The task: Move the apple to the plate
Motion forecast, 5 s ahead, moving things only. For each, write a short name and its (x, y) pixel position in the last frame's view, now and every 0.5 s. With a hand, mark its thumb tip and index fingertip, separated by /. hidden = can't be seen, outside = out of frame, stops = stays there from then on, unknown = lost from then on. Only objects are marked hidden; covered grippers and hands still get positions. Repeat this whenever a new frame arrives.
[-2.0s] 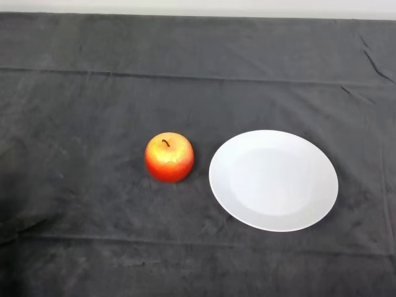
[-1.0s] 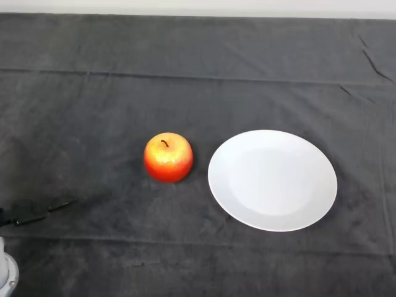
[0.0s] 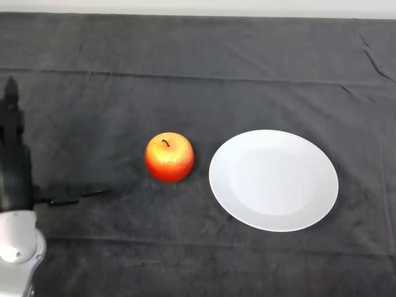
red and yellow apple: (168, 157) (168, 157) (168, 157) (168, 157) (168, 157) (166, 160) (175, 134) (191, 126) (229, 131) (254, 154) (270, 176)
black robot hand: (110, 189)/(11, 79) (140, 175)/(53, 59) (158, 183)/(86, 70) (184, 185)/(123, 73) (192, 191)/(137, 77) (186, 187)/(174, 127) (192, 159)/(185, 105) (209, 152)/(204, 95) (241, 161)/(247, 102) (264, 186)/(277, 127) (277, 210)/(296, 152)

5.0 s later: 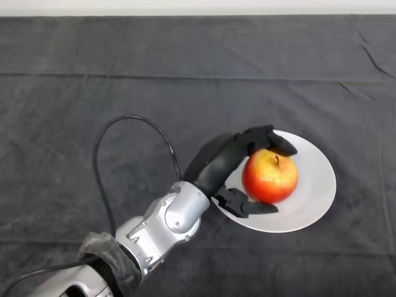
red and yellow apple: (270, 176) (273, 189) stops
black robot hand: (277, 210)/(296, 152) (279, 223)/(301, 167) (271, 232)/(286, 122) (223, 190)/(221, 62) (142, 114)/(73, 0) (74, 77)/(0, 0) (13, 59)/(0, 0) outside outside outside outside

